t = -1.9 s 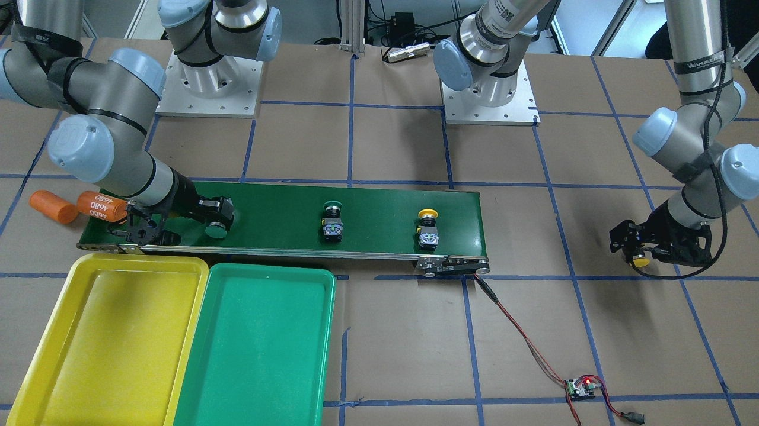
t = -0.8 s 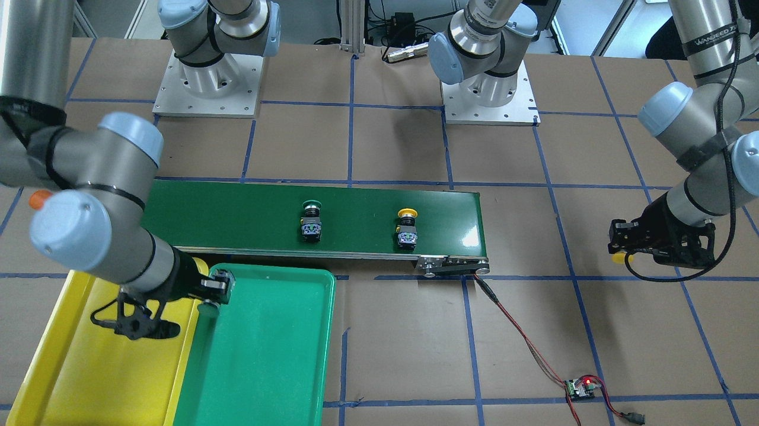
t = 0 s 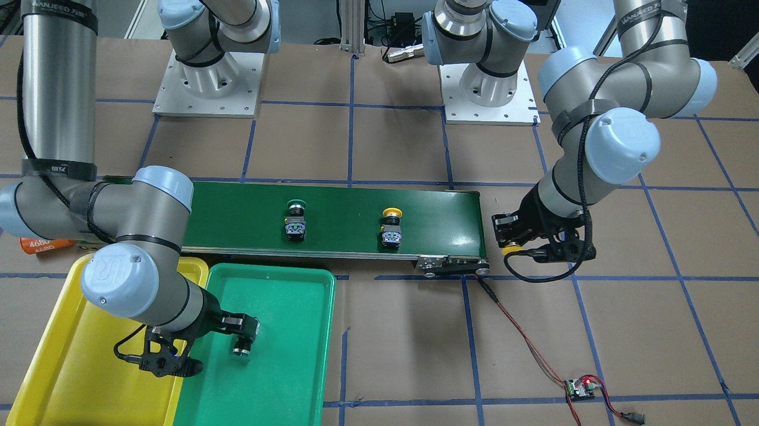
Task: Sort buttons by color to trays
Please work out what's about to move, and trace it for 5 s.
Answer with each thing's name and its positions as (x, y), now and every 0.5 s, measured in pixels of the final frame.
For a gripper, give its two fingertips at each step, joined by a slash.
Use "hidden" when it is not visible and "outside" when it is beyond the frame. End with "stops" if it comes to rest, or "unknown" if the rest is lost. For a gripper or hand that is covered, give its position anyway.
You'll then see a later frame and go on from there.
green push button: (295, 220) (286, 220) (276, 219) (267, 219) (257, 219) (247, 219) (237, 219) (227, 218) (217, 218) (207, 218) (198, 218)
yellow push button: (391, 228) (382, 228) (372, 228) (363, 227) (353, 227) (343, 227) (333, 226) (323, 225) (313, 225) (304, 225) (295, 224)
yellow push button: (509, 239) (477, 228) (466, 228) (458, 229) (450, 228) (442, 227) (432, 226) (422, 226) (412, 226) (403, 225) (395, 225)
robot's left gripper: (514, 243)/(499, 244) (482, 234)/(468, 234) (477, 231)/(462, 231) (486, 228)/(453, 228) (514, 217)/(468, 217) (534, 167)/(484, 167) (546, 133)/(494, 133) stops
robot's right gripper: (247, 329)/(211, 324) (212, 268)/(165, 265) (196, 221)/(150, 221) (207, 207)/(162, 208) (189, 217)/(145, 215) (194, 218)/(152, 217) (206, 220)/(166, 220) stops

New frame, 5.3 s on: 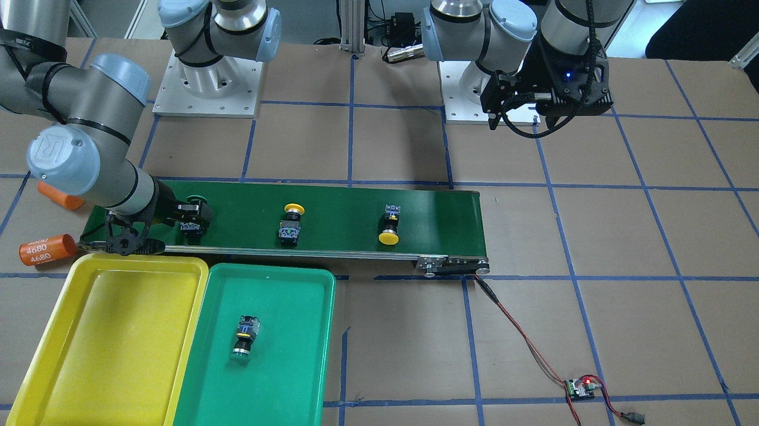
green push button: (193, 218) (202, 268) (211, 318) (216, 349) (217, 360) (217, 368) stops
yellow push button: (291, 224) (281, 223) (272, 223) (262, 222) (252, 222) (241, 222) (231, 221) (220, 221) (208, 221) (198, 221) (187, 220)
yellow push button: (390, 225) (381, 224) (371, 224) (361, 223) (351, 223) (341, 222) (331, 222) (320, 222) (309, 221) (299, 221) (288, 220)
robot's right gripper: (209, 222)/(173, 221) (187, 232)/(168, 232) (201, 319)/(181, 317) (222, 359)/(186, 356) (210, 303)/(158, 300) (193, 231)/(147, 227) (196, 223)/(156, 222) (195, 223)/(156, 223) (196, 222)/(158, 222) (200, 223)/(162, 223) (200, 228)/(163, 228)

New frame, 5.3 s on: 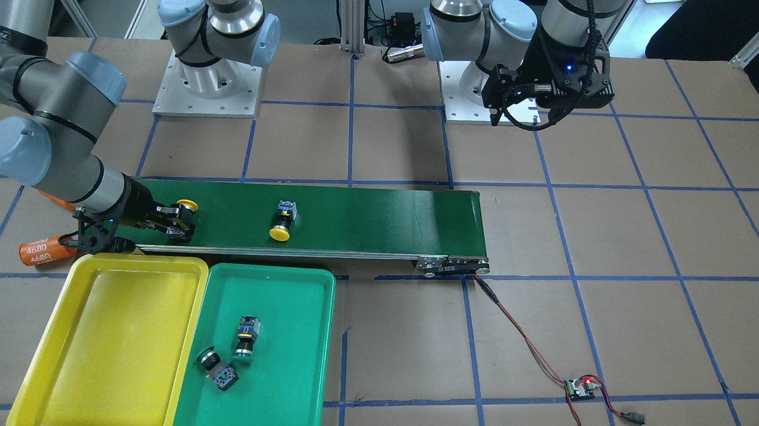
yellow push button: (181, 220) (160, 261) (138, 301) (133, 312) stops
yellow push button: (282, 220) (272, 220) (262, 220) (252, 220) (243, 219) (232, 219) (222, 218) (212, 218) (202, 218) (185, 223) (158, 235)
robot's right gripper: (194, 230)/(170, 230) (165, 243)/(145, 243) (123, 299)/(97, 299) (143, 281)/(96, 279) (182, 234)/(140, 232) (196, 227)/(158, 227) (199, 227)/(161, 227) (200, 226)/(162, 226) (205, 224)/(167, 223) (204, 224)/(176, 223) (183, 226)/(169, 226)

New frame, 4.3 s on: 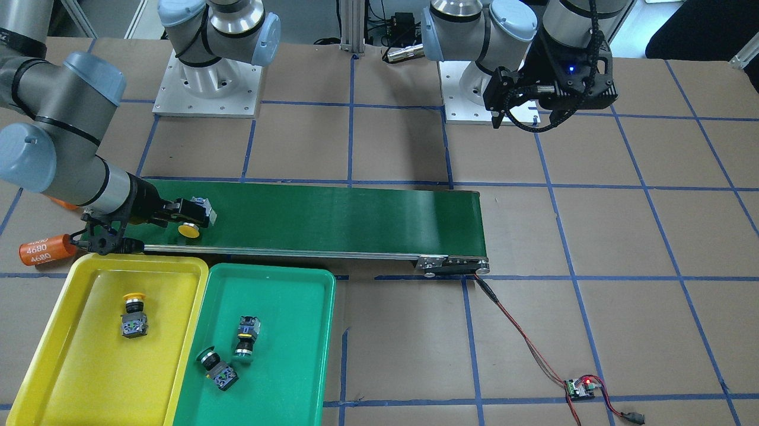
yellow push button: (196, 218) (169, 230) (146, 245) (160, 309) (168, 348) stops
robot's right gripper: (206, 223)/(170, 222) (193, 223)/(179, 222) (156, 256)/(140, 255) (149, 308)/(121, 307) (141, 251)/(85, 250) (179, 161)/(118, 158) (192, 163)/(129, 163) (203, 162)/(143, 158) (196, 150)/(134, 147) (216, 135)/(154, 136) (207, 129)/(146, 129)

